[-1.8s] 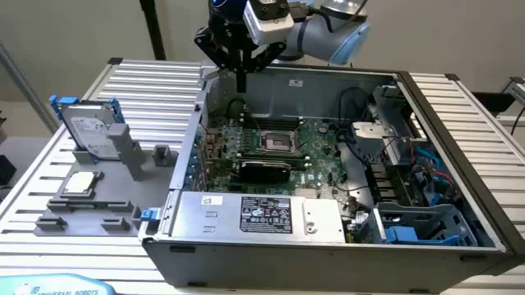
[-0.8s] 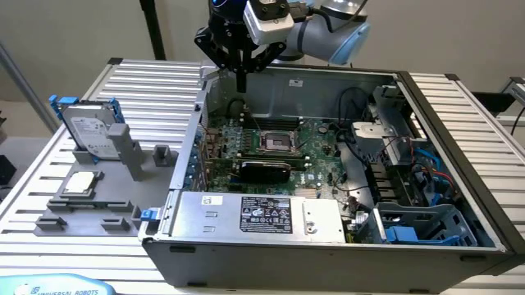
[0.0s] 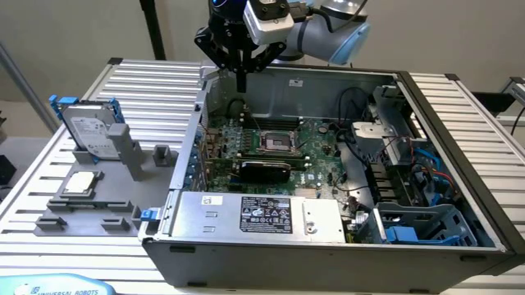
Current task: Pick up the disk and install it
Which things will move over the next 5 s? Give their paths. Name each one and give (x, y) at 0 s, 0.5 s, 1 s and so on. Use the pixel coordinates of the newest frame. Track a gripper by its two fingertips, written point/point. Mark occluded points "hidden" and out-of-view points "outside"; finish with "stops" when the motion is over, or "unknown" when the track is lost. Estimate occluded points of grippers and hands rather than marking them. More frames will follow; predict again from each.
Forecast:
gripper: (243, 89)/(242, 89) (243, 89)/(242, 89) (243, 89)/(242, 89) (243, 89)/(242, 89) (236, 89)/(236, 89) (222, 88)/(222, 88) (208, 88)/(208, 88) (194, 86)/(194, 86) (181, 83)/(180, 83) (168, 80)/(167, 80) (155, 78)/(154, 78)

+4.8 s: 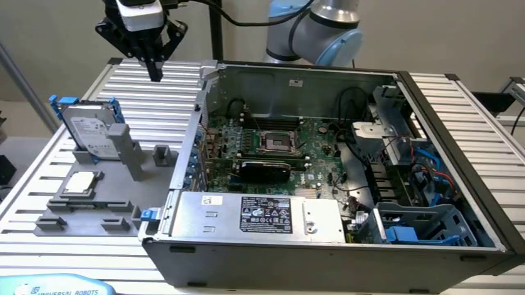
gripper: (160, 78)/(160, 78) (147, 78)/(147, 78) (134, 79)/(134, 79) (121, 79)/(120, 79) (107, 79)/(107, 79) (93, 79)/(92, 79) (78, 80)/(78, 80) (65, 81)/(65, 81) (61, 84)/(60, 84) stops

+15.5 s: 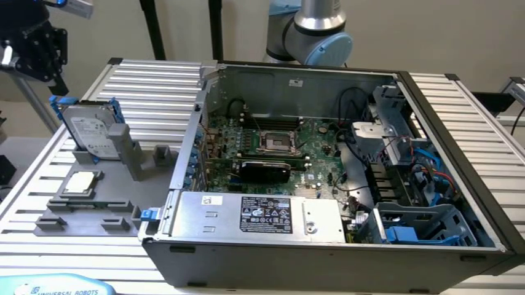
gripper: (61, 92)/(61, 92) (62, 92)/(62, 93) (63, 91)/(63, 91) (65, 89)/(62, 92) (67, 87)/(60, 95) (71, 86)/(59, 101) (73, 89)/(61, 106) (76, 93)/(64, 109) (78, 97)/(66, 113) (80, 100)/(68, 117) (82, 104)/(70, 121)

